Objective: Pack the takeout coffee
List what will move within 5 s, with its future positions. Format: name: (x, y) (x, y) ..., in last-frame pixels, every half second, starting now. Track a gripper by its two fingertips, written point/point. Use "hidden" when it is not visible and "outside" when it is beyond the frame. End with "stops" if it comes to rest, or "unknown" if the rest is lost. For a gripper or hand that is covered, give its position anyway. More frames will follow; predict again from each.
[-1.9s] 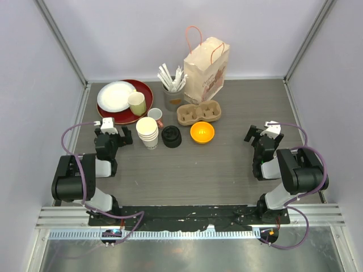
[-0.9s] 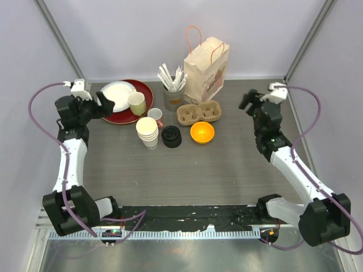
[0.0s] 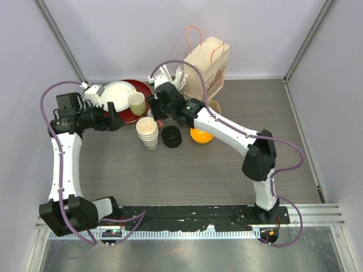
white paper cup: (147, 130) (147, 130) (147, 128) (144, 130) (141, 131) (139, 131) (138, 130) (137, 129) (137, 128) (145, 122) (167, 135)
white paper cup: (148, 133) (148, 133) (148, 131) (146, 132) (143, 133) (140, 134) (139, 136) (137, 139) stops
stack of white paper cups: (149, 136) (149, 136) (149, 134) (147, 134) (144, 135) (141, 137) (140, 139) (138, 142) stops
robot's left gripper: (111, 121)/(125, 123) (113, 122)/(126, 123) (113, 122)/(126, 123) (115, 123)/(127, 125) (116, 124)/(127, 126) (122, 126)/(129, 127) (130, 125)/(132, 126) (131, 127)/(131, 127) (129, 118)/(129, 118) (130, 105)/(130, 105) (162, 127)/(162, 127)
robot's right gripper: (152, 113)/(161, 109) (153, 118)/(158, 115) (155, 118)/(155, 118) (151, 120)/(151, 120) (148, 119)/(148, 119) (146, 121)/(146, 121) (144, 122)/(144, 122) (146, 124)/(146, 124) (145, 118)/(145, 118) (147, 104)/(147, 104) (179, 127)/(179, 127)

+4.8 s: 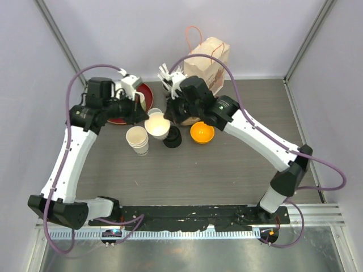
white paper cup: (158, 126) (187, 154) (193, 156) (197, 157) stops
white paper cup: (137, 139) (137, 139) (137, 139) (137, 139) (137, 139) (137, 139) (138, 138) (139, 137) (138, 137) (133, 127) (138, 128)
robot's left gripper: (149, 117)/(149, 117) (180, 142)/(180, 142) (187, 146)/(187, 146) (177, 142)/(183, 149) (124, 111)/(139, 118) (127, 126)/(133, 129) (131, 129)/(131, 129) (131, 130)/(131, 130) (131, 131)/(131, 131) (126, 127)/(126, 127) (120, 109)/(120, 109)
robot's right gripper: (166, 116)/(166, 116) (197, 144)/(197, 144) (203, 149)/(203, 149) (205, 151)/(214, 148) (184, 120)/(200, 116) (160, 127)/(173, 121) (158, 130)/(170, 124) (154, 133)/(164, 129) (149, 137)/(158, 134) (148, 138)/(157, 135) (152, 128)/(161, 125)

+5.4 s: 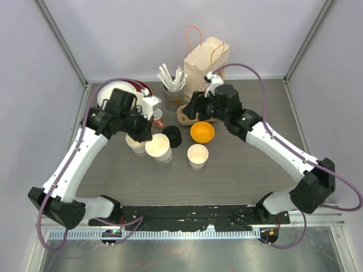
white paper cup: (159, 148) (159, 159) stops
black cup lid: (171, 134) (171, 134) (171, 134) (171, 134) (171, 134) (171, 134) (172, 134) (172, 132) (170, 128) (186, 138) (197, 148)
robot's left gripper: (151, 137)/(151, 137) (154, 149)/(154, 149) (154, 147)/(157, 150) (135, 127)/(148, 135) (119, 125)/(133, 130) (119, 126)/(133, 132) (120, 127)/(133, 133) (120, 127)/(133, 133) (120, 127)/(134, 133) (124, 124)/(137, 129) (134, 123)/(147, 130)
robot's right gripper: (183, 111)/(193, 110) (191, 117)/(202, 115) (190, 119)/(201, 117) (169, 127)/(174, 122) (165, 137)/(169, 131) (165, 140)/(169, 134) (168, 138)/(169, 137) (169, 137)/(169, 137) (165, 129)/(165, 129) (179, 128)/(179, 128) (193, 152)/(193, 152)

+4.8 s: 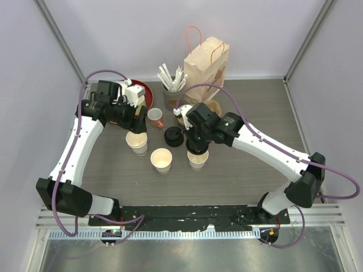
black cup lid: (197, 146) (198, 152) stops
robot's left gripper: (134, 123)/(146, 130) (134, 124)/(147, 131) (134, 124)/(147, 131) (134, 124)/(146, 131) (134, 124)/(146, 131) (136, 125)/(148, 132) (156, 126)/(164, 132) (180, 140)/(183, 140) (185, 146)/(187, 146) (186, 151)/(188, 150) (188, 152)/(188, 152)
robot's right gripper: (192, 147)/(192, 147) (194, 154)/(194, 154) (193, 156)/(193, 156) (193, 156)/(193, 156) (192, 156)/(192, 156) (190, 159)/(194, 155) (183, 145)/(191, 140) (209, 146)/(214, 146) (209, 151)/(212, 151) (209, 152)/(211, 152) (207, 153)/(209, 153)

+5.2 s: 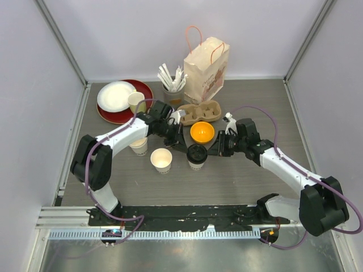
white paper cup: (197, 157) (197, 157) (198, 156) (198, 156) (198, 154) (197, 152) (196, 150) stops
black cup lid: (197, 153) (197, 153) (198, 153) (198, 153) (198, 152) (197, 149) (196, 146) stops
robot's left gripper: (188, 152)/(188, 152) (188, 153)/(188, 153) (189, 152)/(189, 152) (189, 151)/(190, 151) (188, 151)/(190, 151) (186, 149)/(191, 149) (184, 147)/(190, 147) (179, 139)/(188, 140) (167, 128)/(175, 127) stops
robot's right gripper: (207, 153)/(209, 154) (208, 154)/(208, 154) (208, 154)/(208, 154) (209, 154)/(209, 154) (209, 154)/(211, 154) (209, 152)/(212, 152) (206, 146)/(214, 145) (196, 144)/(209, 135) (192, 143)/(205, 131) (189, 147)/(201, 134) (189, 148)/(200, 136)

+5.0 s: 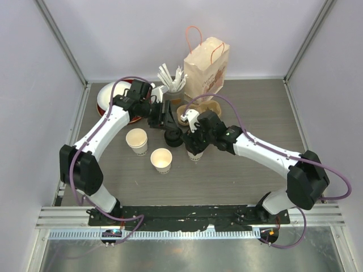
robot's left gripper: (169, 129)/(177, 128) (169, 129)/(177, 128) (169, 129)/(177, 128) (169, 129)/(176, 129) (168, 131)/(176, 130) (167, 130)/(176, 129) (142, 114)/(152, 114) (136, 119)/(146, 119) stops
robot's right gripper: (189, 148)/(200, 136) (188, 148)/(199, 138) (187, 148)/(199, 139) (189, 153)/(203, 142) (189, 152)/(204, 141) (187, 145)/(202, 134) (171, 115)/(181, 111) (175, 129)/(180, 127) (177, 131)/(181, 130) stops

